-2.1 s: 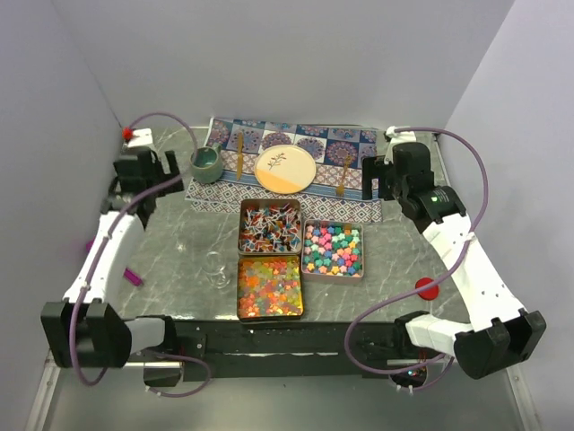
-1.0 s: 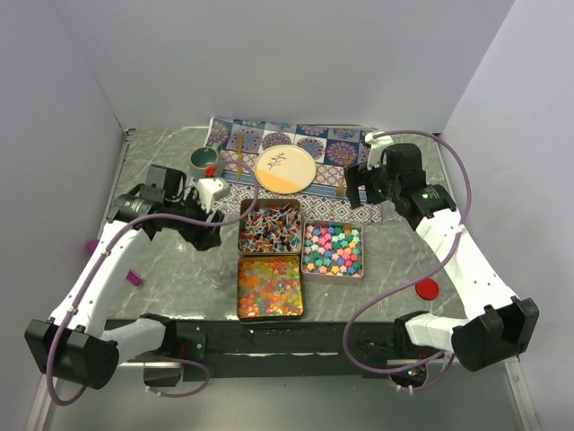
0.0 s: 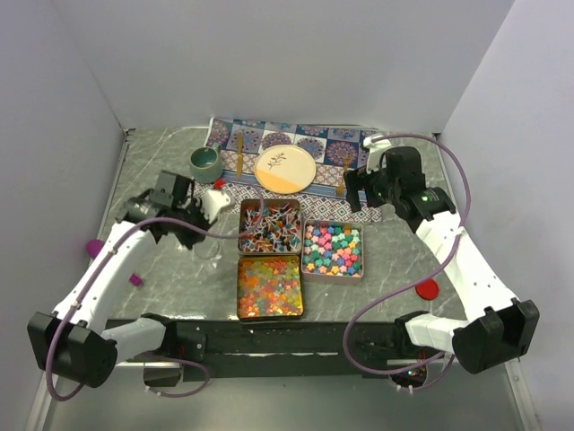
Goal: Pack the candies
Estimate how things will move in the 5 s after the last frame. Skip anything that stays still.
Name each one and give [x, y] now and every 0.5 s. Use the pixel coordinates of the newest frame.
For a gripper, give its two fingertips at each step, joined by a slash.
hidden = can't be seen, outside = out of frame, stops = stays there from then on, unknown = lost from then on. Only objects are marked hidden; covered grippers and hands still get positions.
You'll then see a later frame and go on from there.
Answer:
clear glass jar: [210, 255] [235, 230] [248, 216] [244, 210] [238, 205] [232, 200] [213, 178] [209, 172] [211, 168] [214, 167] [215, 165]
pink tin of star candies: [333, 251] [333, 251] [333, 251] [350, 251] [371, 250] [376, 249] stops
tin of lollipops: [270, 228] [270, 228] [270, 228] [270, 228] [270, 228] [270, 228] [270, 228] [270, 228] [282, 227] [303, 227] [310, 233]
robot's left gripper: [204, 238]/[204, 238] [239, 196]/[239, 196] [231, 197]/[231, 197] [227, 195]/[227, 195] [227, 192]/[227, 192] [225, 191]/[225, 191] [201, 171]/[201, 171] [193, 163]/[193, 163] [195, 159]/[195, 159] [199, 158]/[199, 158] [200, 158]/[200, 158]
robot's right gripper: [347, 197]/[376, 185] [363, 211]/[387, 204] [354, 243]/[374, 230] [375, 248]/[394, 237] [398, 244]/[419, 235] [374, 206]/[400, 193] [313, 251]/[317, 226] [288, 243]/[288, 237] [308, 236]/[308, 235] [331, 247]/[332, 246] [334, 248]/[337, 230]

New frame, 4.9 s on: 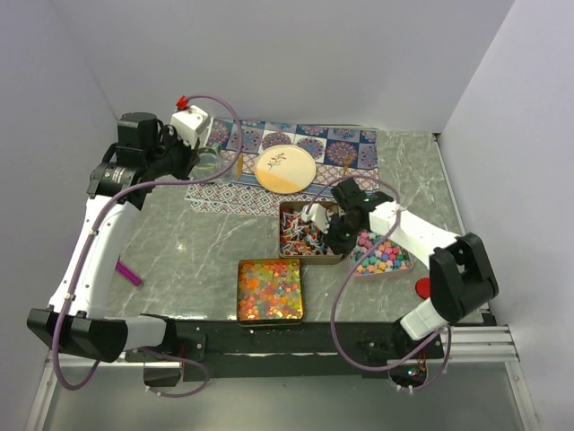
clear glass jar: [214, 165] [216, 164] [213, 161] [208, 155] [207, 154] [208, 152] [208, 146] [215, 145] [277, 258] [296, 282] [292, 292]
tin of orange gummy candies: [270, 291] [270, 291] [270, 291] [270, 292] [246, 289] [230, 268] [244, 234] [248, 236] stops
robot's left gripper: [200, 158]/[200, 158] [201, 152]/[201, 152] [196, 150]/[196, 150] [189, 145]/[189, 145] [189, 146]/[189, 146] [193, 148]/[193, 148] [191, 142]/[191, 142] [178, 110]/[178, 110] [268, 249]/[268, 249] [296, 263]/[296, 263] [293, 273]/[293, 273]
robot's right gripper: [335, 253]/[336, 246] [299, 248]/[298, 226] [267, 265]/[262, 247] [260, 269]/[258, 262] [231, 262]/[231, 262] [215, 241]/[215, 241] [239, 210]/[239, 210] [242, 208]/[247, 187] [333, 181]/[350, 169] [381, 179]/[404, 171] [377, 193]/[399, 184]

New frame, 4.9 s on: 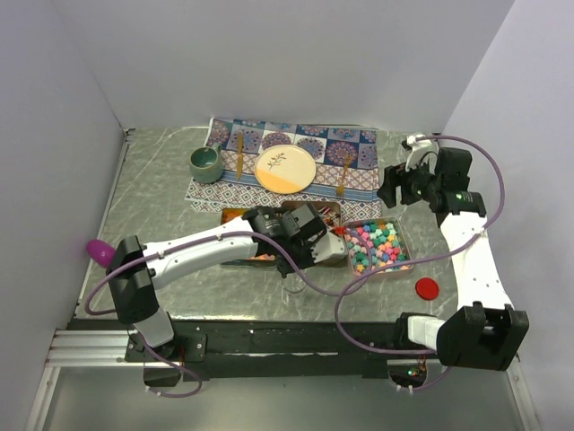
magenta plastic scoop: [111, 260] [111, 260] [111, 260] [111, 260] [111, 260] [133, 249] [167, 219] [199, 181] [227, 144] stops
robot's left gripper: [294, 272]/[294, 272] [289, 260]/[294, 283] [175, 189]/[206, 202] [105, 252]/[131, 241] [116, 272]/[137, 260] [142, 265]/[146, 263] [184, 250]/[189, 248] [220, 179]/[222, 179] [241, 169]/[241, 170] stops
robot's right gripper: [378, 192]/[400, 183] [376, 195]/[397, 186] [375, 193]/[397, 185] [372, 176]/[393, 169] [373, 181]/[395, 172] [376, 182]/[398, 173] [368, 184]/[389, 174] [303, 172]/[311, 162] [258, 191]/[256, 178] [239, 187]/[237, 176] [232, 185]/[232, 179]

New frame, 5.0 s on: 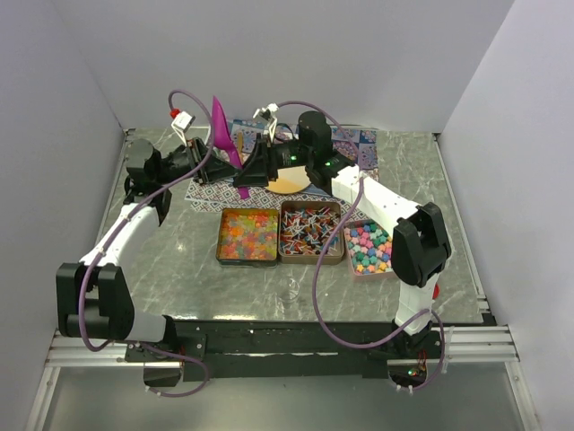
magenta plastic scoop: [227, 145] [261, 132] [272, 152] [267, 167] [258, 173] [258, 178] [258, 178] [267, 177] [277, 175] [358, 200] [413, 247]
robot's left gripper: [242, 171]/[242, 171] [235, 171]/[239, 178] [216, 168]/[229, 170] [217, 155]/[228, 155] [229, 161]/[236, 160] [237, 172]/[238, 172] [239, 170]/[239, 170] [241, 171]/[241, 171] [241, 172]/[245, 167] [234, 150]/[245, 151] [234, 171]/[247, 170]
robot's right gripper: [232, 185]/[232, 179] [264, 164]/[265, 162] [296, 177]/[299, 173] [297, 186]/[299, 180] [291, 187]/[292, 181] [300, 195]/[305, 178] [286, 194]/[290, 178] [276, 193]/[279, 180] [281, 187]/[283, 180] [382, 190]/[383, 183] [431, 246]/[431, 238]

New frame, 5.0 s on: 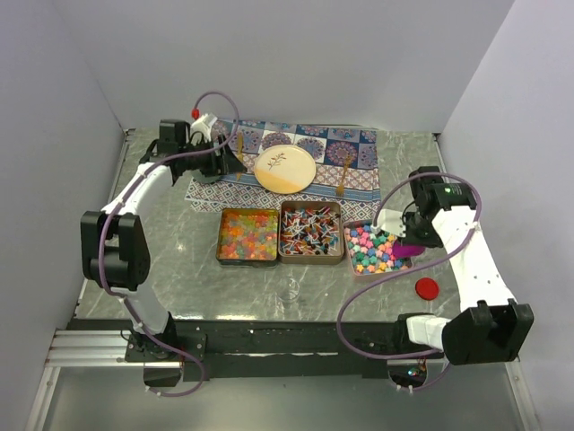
magenta plastic scoop: [413, 247] [408, 249] [396, 254] [386, 249] [380, 247] [377, 251] [376, 250] [376, 248] [378, 241] [353, 240] [329, 243]
robot's left gripper: [234, 171]/[247, 169] [234, 174]/[247, 171] [235, 165]/[248, 162] [237, 167]/[250, 164] [245, 168]/[257, 166] [241, 169]/[255, 168] [241, 164]/[255, 164] [241, 162]/[255, 163] [246, 163]/[259, 165] [227, 159]/[244, 161] [189, 159]/[208, 159]
robot's right gripper: [431, 246]/[431, 238] [423, 244]/[423, 236] [409, 260]/[411, 254] [403, 276]/[407, 271] [389, 257]/[393, 252] [385, 265]/[389, 260] [380, 262]/[384, 258] [382, 263]/[386, 258] [384, 259]/[389, 254] [362, 231]/[365, 224] [353, 250]/[351, 241]

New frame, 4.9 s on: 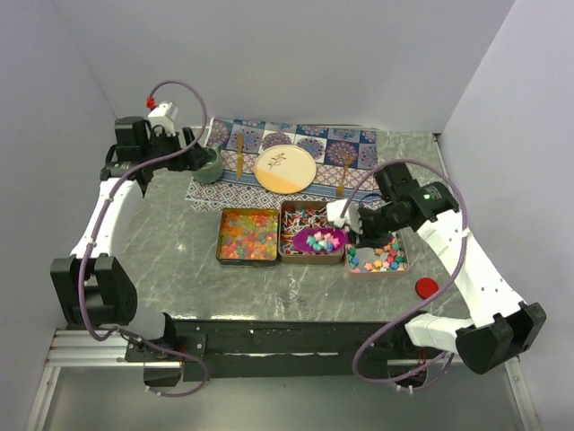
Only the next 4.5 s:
magenta plastic scoop: [330, 240] [322, 263] [321, 267] [317, 268] [317, 267] hidden hidden [336, 214] [332, 212] [326, 219]
robot's left gripper: [193, 156]/[212, 157] [176, 164]/[196, 164] [171, 167]/[192, 167] [168, 171]/[189, 171] [169, 170]/[190, 169] [170, 169]/[190, 168] [180, 171]/[198, 168] [215, 203]/[216, 203] [220, 205]/[220, 205] [220, 205]/[220, 205]
robot's right gripper: [354, 246]/[353, 238] [347, 256]/[343, 249] [345, 255]/[341, 248] [343, 251]/[337, 244] [341, 249]/[335, 242] [336, 248]/[330, 242] [345, 216]/[341, 208] [361, 202]/[357, 196] [354, 188]/[350, 182] [342, 201]/[337, 195]

